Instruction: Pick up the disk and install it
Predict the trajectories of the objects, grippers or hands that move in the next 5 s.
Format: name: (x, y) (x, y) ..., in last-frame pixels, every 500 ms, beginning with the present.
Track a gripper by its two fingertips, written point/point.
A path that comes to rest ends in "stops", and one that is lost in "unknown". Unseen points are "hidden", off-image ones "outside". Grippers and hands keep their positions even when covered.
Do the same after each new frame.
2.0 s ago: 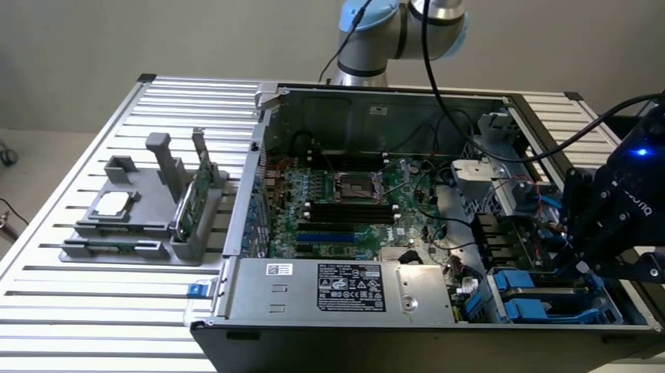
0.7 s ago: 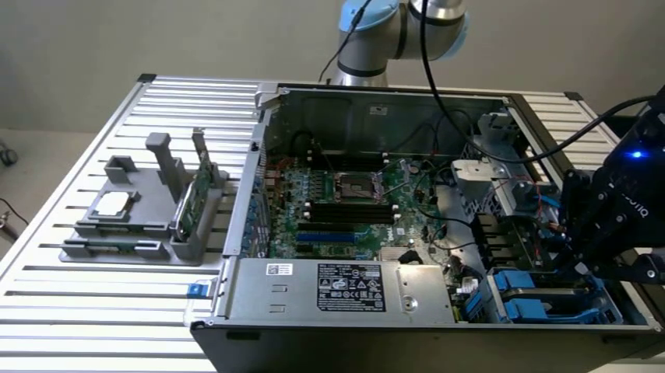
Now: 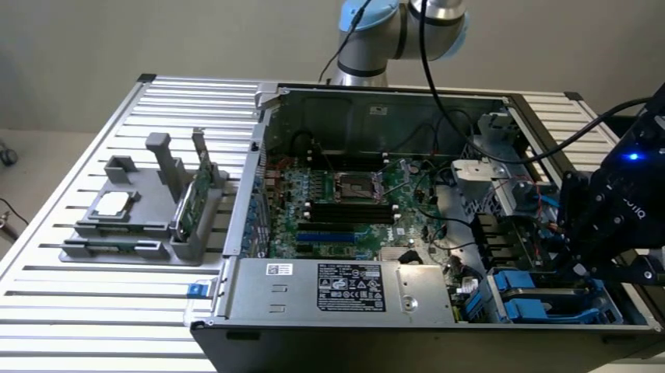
gripper: (556, 279)/(553, 274) (555, 279)/(553, 274) (555, 280)/(552, 275) (555, 280)/(552, 275) (555, 280)/(552, 275) (555, 280)/(552, 275) (557, 282)/(551, 270) (558, 277)/(551, 265) (554, 273)/(548, 261) (538, 272)/(532, 259) (533, 272)/(527, 259)

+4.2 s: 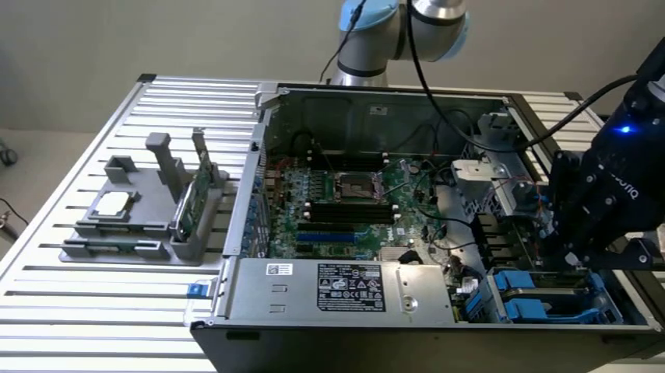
gripper: (549, 272)/(542, 260) (534, 272)/(527, 259) (533, 272)/(527, 259) (533, 272)/(527, 259) (533, 271)/(527, 259) (532, 268)/(526, 256) (534, 262)/(528, 250) (538, 256)/(532, 244) (543, 253)/(537, 241) (545, 251)/(539, 239) (548, 249)/(542, 238)

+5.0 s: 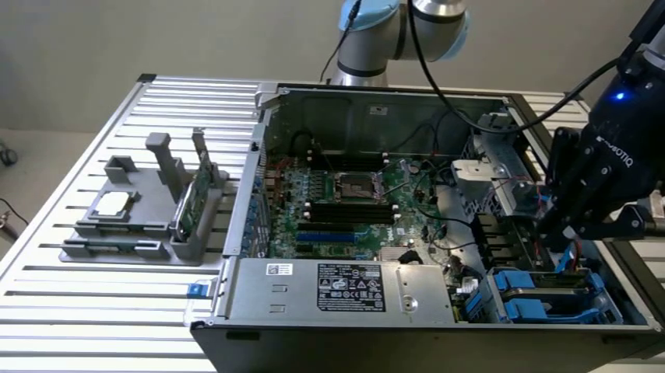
gripper: (548, 249)/(542, 238) (549, 250)/(543, 238) (549, 251)/(543, 240) (549, 252)/(543, 240) (547, 249)/(544, 244) (546, 250)/(543, 245) (546, 253)/(544, 248) (546, 259)/(544, 254) (546, 264)/(543, 259) (547, 269)/(544, 264) (546, 271)/(544, 265)

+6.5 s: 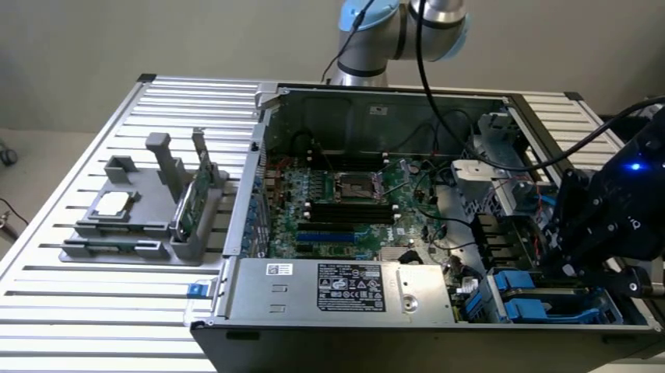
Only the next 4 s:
gripper: (546, 276)/(544, 270) (546, 277)/(544, 271) (546, 278)/(544, 273) (544, 279)/(542, 274) (544, 280)/(542, 274) (549, 280)/(544, 267) (548, 273)/(543, 260) (529, 272)/(524, 258) (521, 263)/(520, 259)

